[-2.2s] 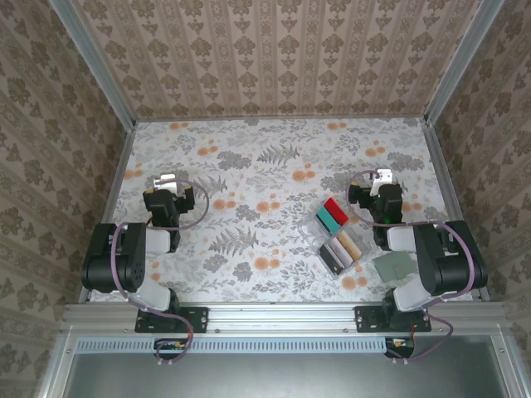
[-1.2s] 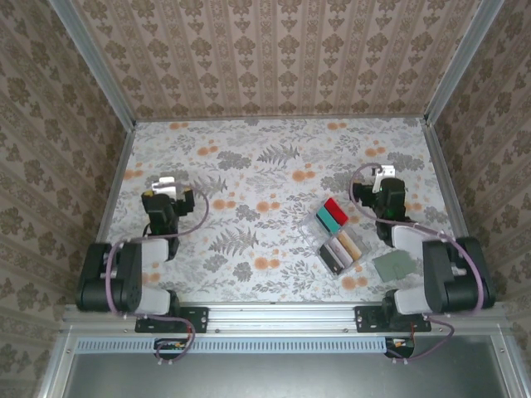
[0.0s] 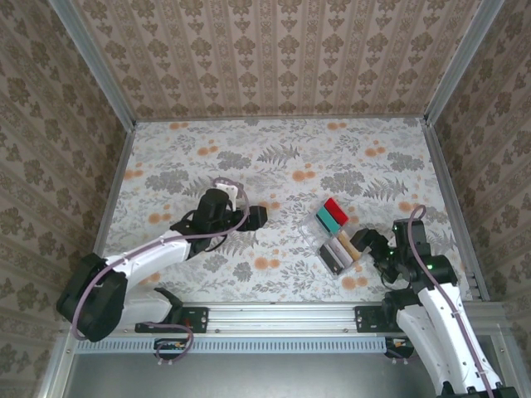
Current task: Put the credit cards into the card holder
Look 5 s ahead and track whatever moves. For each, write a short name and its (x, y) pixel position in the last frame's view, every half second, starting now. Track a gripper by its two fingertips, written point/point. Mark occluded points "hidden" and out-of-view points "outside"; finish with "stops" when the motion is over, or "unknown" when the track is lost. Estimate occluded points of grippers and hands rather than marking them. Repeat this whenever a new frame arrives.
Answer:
clear plastic card tray: (334, 237) (332, 235) (316, 214) (300, 193) (294, 184) stops
green card holder wallet: hidden (394, 265) (394, 265) (394, 265) (393, 265) (391, 264) (375, 262) (347, 261) (337, 263) (335, 265) (329, 267)
orange credit card: (349, 245) hidden hidden hidden hidden hidden (305, 190) stops
robot's left gripper: (240, 210)/(264, 212) (242, 206)/(266, 207) (235, 203)/(261, 203) (232, 200)/(258, 200) (230, 203)/(256, 203) (229, 204)/(254, 203) (231, 204)/(256, 203) (234, 205)/(258, 204) (242, 209)/(266, 208) stops
robot's right gripper: (354, 242)/(373, 263) (327, 249)/(347, 267) (312, 230)/(331, 247) (291, 204)/(311, 219) (314, 202)/(337, 214) (381, 226)/(402, 249) (358, 225)/(379, 245) (316, 230)/(339, 243) (322, 230)/(348, 243) (330, 240)/(353, 254) (326, 242)/(350, 254)

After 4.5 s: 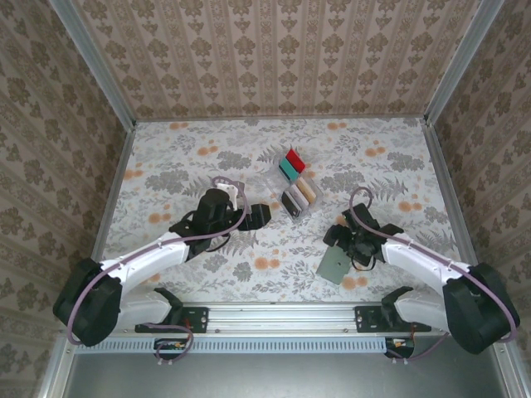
green card holder wallet: (335, 265) (329, 267) (326, 268) (326, 268) (325, 268) (322, 269) (317, 267) (312, 265) stops
robot's left gripper: (245, 211)/(268, 211) (245, 212)/(268, 211) (244, 212)/(267, 212) (244, 212)/(267, 211) (251, 217)/(274, 216) (273, 225)/(293, 222) (279, 246)/(297, 244) (294, 254)/(308, 251) (301, 253)/(309, 250) (303, 251)/(308, 248) (303, 250)/(304, 250)
robot's right gripper: (329, 241)/(352, 254) (326, 242)/(349, 254) (329, 226)/(351, 239) (329, 239)/(349, 251) (316, 240)/(336, 248) (330, 252)/(345, 257) (326, 272)/(336, 276) (316, 270)/(322, 273) stops

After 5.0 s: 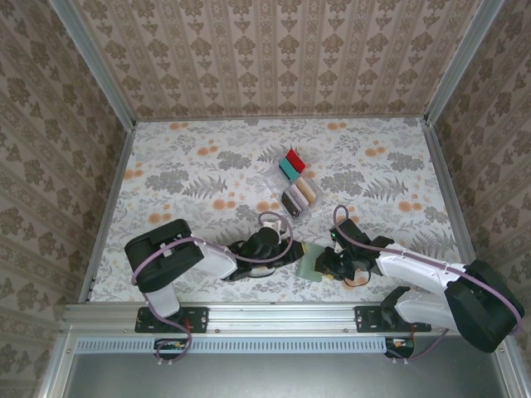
robot's left gripper: (304, 250)/(304, 250) (298, 251)/(298, 251) (296, 253)/(296, 253) (296, 253)/(296, 253) (291, 255)/(291, 255) (301, 250)/(310, 248) (301, 253)/(313, 250) (301, 253)/(312, 248) (301, 253)/(312, 248) (301, 252)/(312, 248) (305, 251)/(314, 247)
robot's right gripper: (316, 270)/(322, 272) (316, 252)/(327, 255) (307, 261)/(320, 262) (310, 263)/(315, 263) (331, 257)/(331, 257) (319, 258)/(319, 258) stops

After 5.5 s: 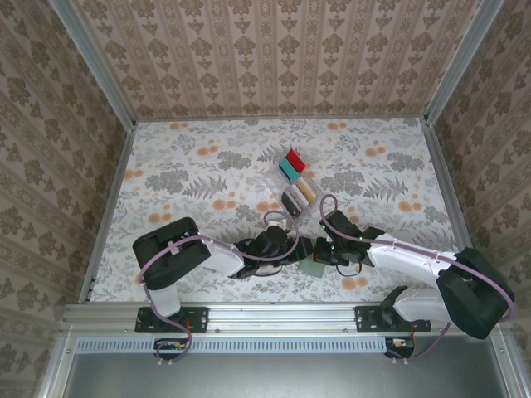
green card holder wallet: (314, 259) (314, 259) (313, 259) (309, 258) (307, 256) (309, 255) (308, 255) (306, 255) (303, 255) (299, 256) (296, 256)
robot's left gripper: (304, 251)/(313, 248) (304, 251)/(311, 248) (301, 254)/(311, 250) (288, 258)/(303, 254) (296, 257)/(304, 255) (301, 254)/(301, 254) (300, 254)/(301, 254) (298, 254)/(298, 254) (293, 255)/(293, 254) (289, 256)/(290, 255) (266, 253)/(277, 248)
robot's right gripper: (315, 257)/(315, 257) (315, 257)/(315, 257) (320, 257)/(325, 258) (318, 257)/(321, 257) (315, 256)/(318, 256) (314, 254)/(319, 255) (307, 252)/(318, 254) (313, 252)/(314, 252) (330, 255)/(333, 256) (330, 258)/(336, 258) (323, 226)/(332, 227)

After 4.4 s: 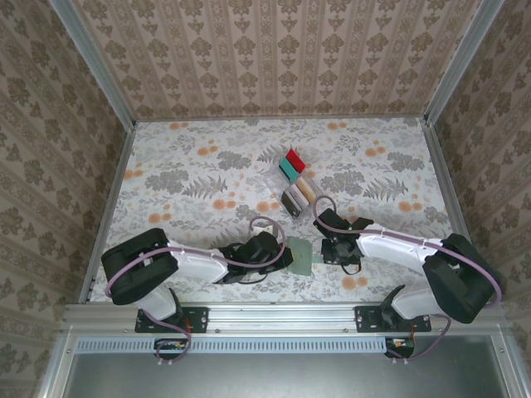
robot's left gripper: (290, 256)/(291, 256) (270, 255)/(279, 252) (262, 238)/(275, 232) (254, 229)/(271, 221) (253, 230)/(272, 221) (253, 230)/(273, 221) (253, 230)/(273, 221) stops
robot's right gripper: (331, 258)/(336, 259) (323, 233)/(332, 233) (311, 209)/(322, 208) (305, 186)/(318, 182) (303, 188)/(315, 182) (307, 188)/(318, 181) (306, 191)/(318, 183) (308, 188)/(319, 181) (310, 187)/(318, 182) (311, 185)/(317, 181) (313, 183)/(317, 181)

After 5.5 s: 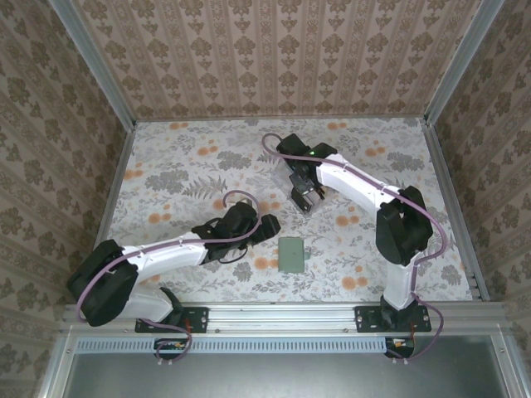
orange credit card: (313, 185) (312, 188) (306, 200) (297, 206) (294, 202) (296, 204) (301, 211) (312, 245) (323, 255) stops
robot's left gripper: (255, 234)/(275, 225) (256, 231)/(276, 222) (259, 215)/(275, 205) (274, 209)/(286, 200) (288, 199)/(290, 198) (289, 193)/(289, 193) (274, 215)/(285, 207) (268, 239)/(288, 235) (273, 240)/(298, 238) (274, 243)/(303, 246) (271, 248)/(299, 252)
robot's right gripper: (312, 182)/(313, 181) (314, 181)/(316, 181) (306, 201)/(307, 201) (303, 205)/(303, 205) (298, 201)/(299, 202) (296, 197)/(298, 200) (305, 212)/(306, 212) (315, 243)/(315, 244) (324, 253)/(325, 254) stops

